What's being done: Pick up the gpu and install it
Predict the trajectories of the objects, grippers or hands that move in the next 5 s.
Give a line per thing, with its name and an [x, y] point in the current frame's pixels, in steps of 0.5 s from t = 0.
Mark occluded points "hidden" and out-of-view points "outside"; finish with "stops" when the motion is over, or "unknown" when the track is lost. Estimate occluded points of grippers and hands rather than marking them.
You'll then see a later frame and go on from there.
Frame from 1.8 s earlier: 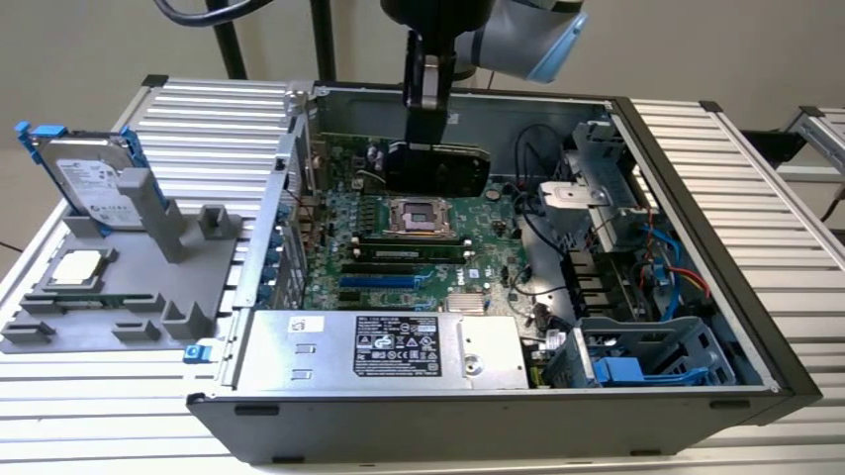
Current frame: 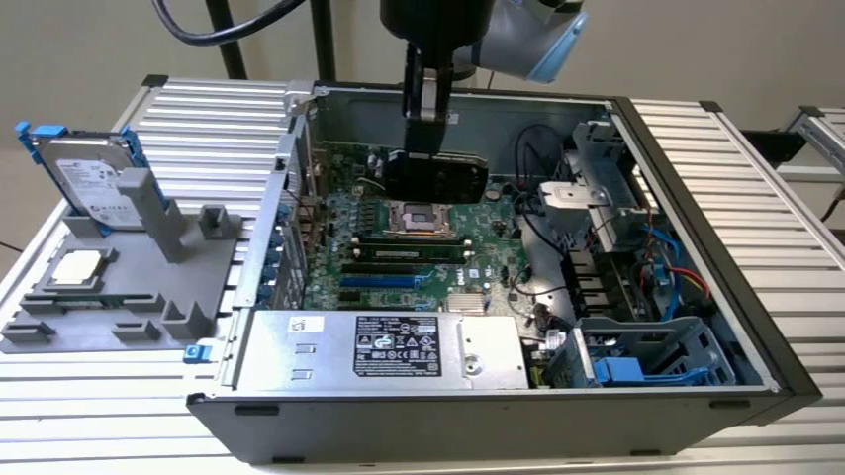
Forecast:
graphics card with black heatsink: [400, 173] [400, 175] [400, 177] [400, 179] [400, 180] [400, 182] [400, 184] stops

